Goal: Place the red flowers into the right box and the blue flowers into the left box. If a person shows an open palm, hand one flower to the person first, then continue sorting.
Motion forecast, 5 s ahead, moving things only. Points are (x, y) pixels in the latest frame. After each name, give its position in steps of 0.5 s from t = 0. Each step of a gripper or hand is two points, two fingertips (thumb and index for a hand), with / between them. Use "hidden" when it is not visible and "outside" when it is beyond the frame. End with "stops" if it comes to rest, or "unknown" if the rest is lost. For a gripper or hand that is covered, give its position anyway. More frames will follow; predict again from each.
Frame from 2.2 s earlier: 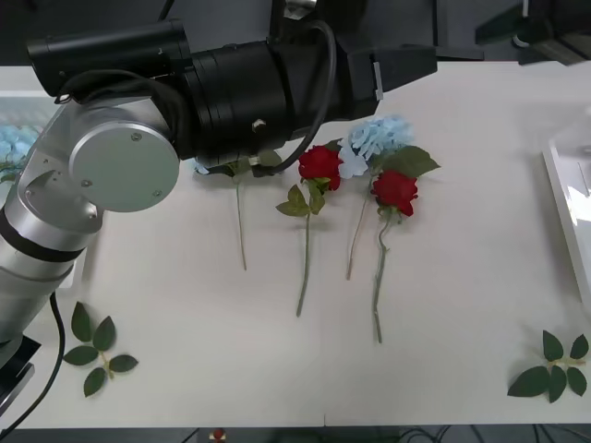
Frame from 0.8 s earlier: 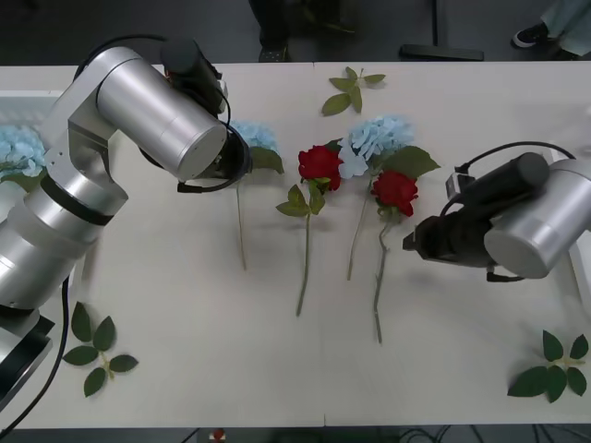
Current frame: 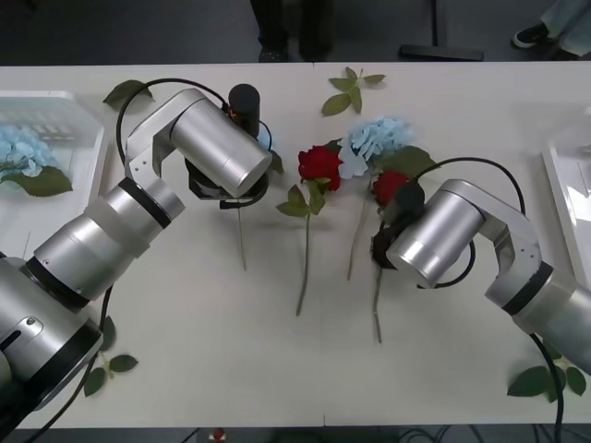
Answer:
red rose: (390, 226) (390, 226) (390, 226) (412, 223) (493, 195) (567, 159) hidden hidden hidden hidden hidden
blue hydrangea: (237, 168) (237, 168) (237, 168) (237, 168) (236, 168) (233, 167) (197, 150) (93, 115) (11, 113) (7, 148) (11, 148)
left gripper: (254, 191)/(209, 189) (258, 201)/(212, 198) (258, 206)/(214, 204) (256, 207)/(213, 206) (249, 209)/(218, 207) (237, 209)/(226, 209) (197, 194)/(191, 193) (143, 171)/(137, 170) outside outside outside
right gripper: (374, 250)/(414, 253) (368, 246)/(408, 253) (372, 247)/(398, 253) (404, 243)/(411, 245) (488, 216)/(496, 218) (561, 185)/(569, 186) outside outside outside outside outside

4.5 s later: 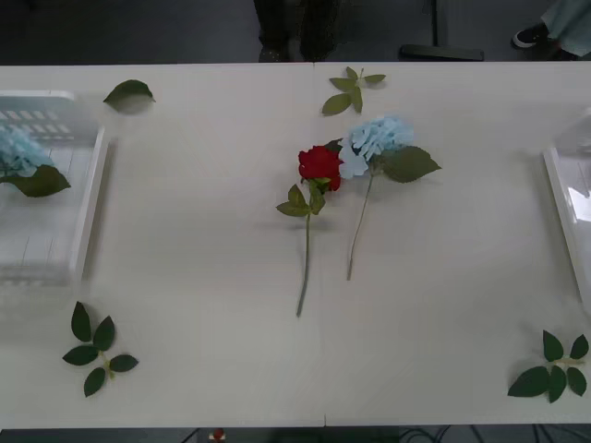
left gripper: outside outside outside outside (166, 199)/(155, 191) (207, 205)/(192, 197) (292, 221)/(263, 212) (303, 230)/(269, 220) (314, 238)/(275, 227) (322, 245)/(281, 234) (318, 246)/(287, 238)
right gripper: outside outside (556, 171)/(571, 172) (498, 193)/(526, 194) (466, 206)/(502, 206) (533, 176)/(565, 172) (571, 207)/(589, 209) (543, 225)/(561, 211) (516, 244)/(533, 213) (493, 259)/(508, 215) (485, 264)/(501, 220)

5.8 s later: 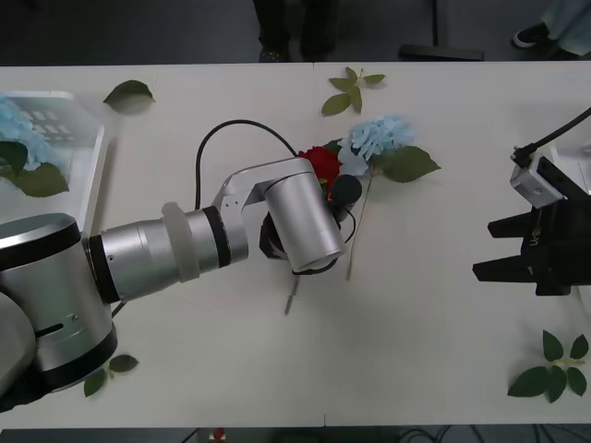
red rose with leaves: (309, 203) (307, 204) (292, 175) (329, 121) (374, 73) (389, 66) (403, 59) (417, 52) (422, 47) (424, 49) (470, 47)
left gripper: (312, 248)/(295, 244) (304, 248)/(298, 246) (279, 213)/(273, 210) (323, 175)/(317, 171) (383, 145)/(377, 143) (401, 134)/(395, 131) (419, 122)/(412, 120) (435, 112)/(428, 110) (440, 109)/(433, 108) (454, 101)/(432, 109) (477, 89)/(426, 111)
right gripper: (474, 271)/(489, 229) (474, 271)/(489, 229) (474, 271)/(489, 229) (473, 272)/(488, 230) (467, 269)/(480, 231) (446, 236)/(457, 213) (425, 203)/(434, 195) (408, 181)/(415, 182) (404, 178)/(409, 179) (405, 175)/(408, 176) (445, 161)/(448, 162)

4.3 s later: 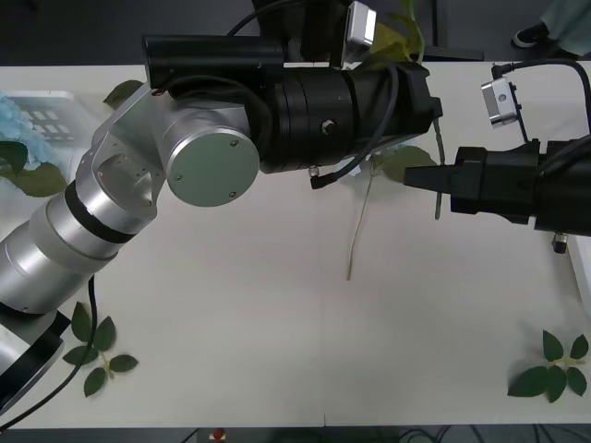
red rose with leaves: (421, 46) (429, 54) (530, 37) hidden hidden hidden hidden hidden hidden hidden hidden
left gripper: (440, 109)/(433, 108) (474, 89)/(429, 111) (481, 90)/(420, 113) (367, 80)/(337, 87) (263, 106)/(246, 79) (189, 123)/(182, 74) (166, 126)/(163, 71) stops
right gripper: (404, 176)/(407, 177) (405, 173)/(408, 174) (505, 143)/(508, 145) outside outside outside outside outside outside (492, 210)/(521, 209) (410, 206)/(442, 212)
human hand: outside outside outside outside outside outside outside outside (266, 61)/(296, 78) (223, 101)/(279, 146) (228, 100)/(281, 144)

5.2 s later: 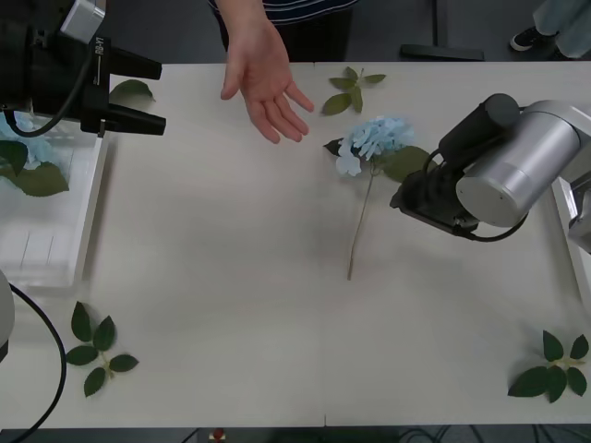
blue hydrangea: (379, 166) (379, 166) (379, 166) (379, 166) (380, 169) (402, 144) (513, 32) hidden hidden hidden hidden
right gripper: (392, 203)/(426, 212) (369, 199)/(404, 211) (347, 203)/(381, 218) (349, 209)/(380, 222) (362, 219)/(368, 221) (385, 192)/(392, 195) (511, 80)/(518, 82) outside outside outside outside
human hand: (224, 98)/(277, 142) (215, 93)/(269, 138) (216, 93)/(272, 138) (213, 95)/(270, 138) (206, 93)/(263, 135) (208, 94)/(266, 134) (221, 91)/(278, 130) (272, 54)/(330, 86) (275, 35)/(344, 67) (271, 26)/(329, 58) (275, 13)/(295, 23)

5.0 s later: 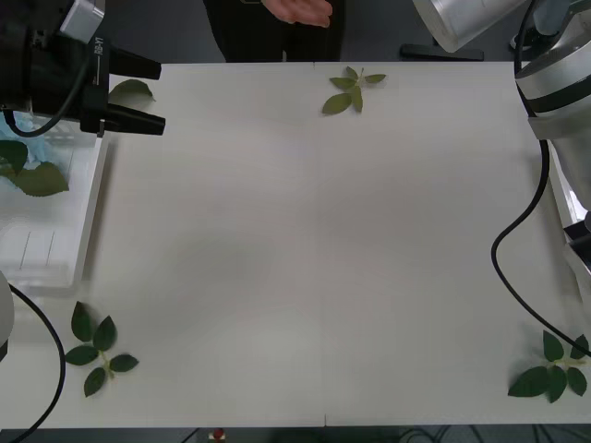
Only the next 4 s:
right gripper: outside outside outside outside outside outside (463, 60)/(499, 0) (468, 186)/(471, 120) (453, 206)/(454, 140)

